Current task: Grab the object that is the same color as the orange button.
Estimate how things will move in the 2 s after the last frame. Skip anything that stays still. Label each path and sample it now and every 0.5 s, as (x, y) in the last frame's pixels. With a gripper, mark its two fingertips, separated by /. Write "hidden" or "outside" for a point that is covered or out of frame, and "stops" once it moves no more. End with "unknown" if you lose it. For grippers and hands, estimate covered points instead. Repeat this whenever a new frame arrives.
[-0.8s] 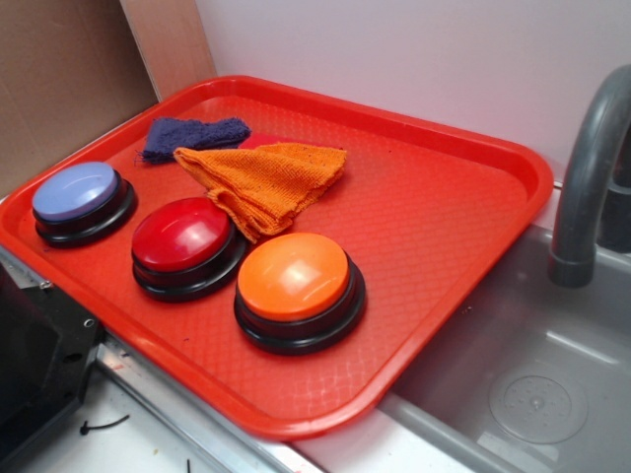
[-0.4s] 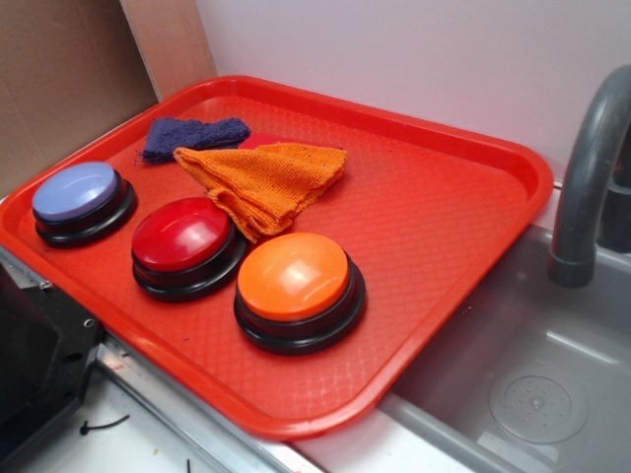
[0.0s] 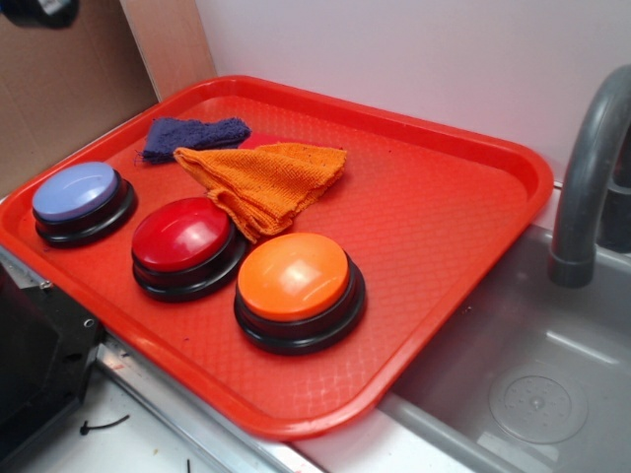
orange cloth: (264, 183) (264, 183) (267, 187) (269, 189) (260, 149)
robot's right gripper: (11, 55)/(74, 59) (118, 128)/(193, 127) (191, 181)/(259, 180) (225, 211)/(275, 213) (239, 155)/(268, 156)

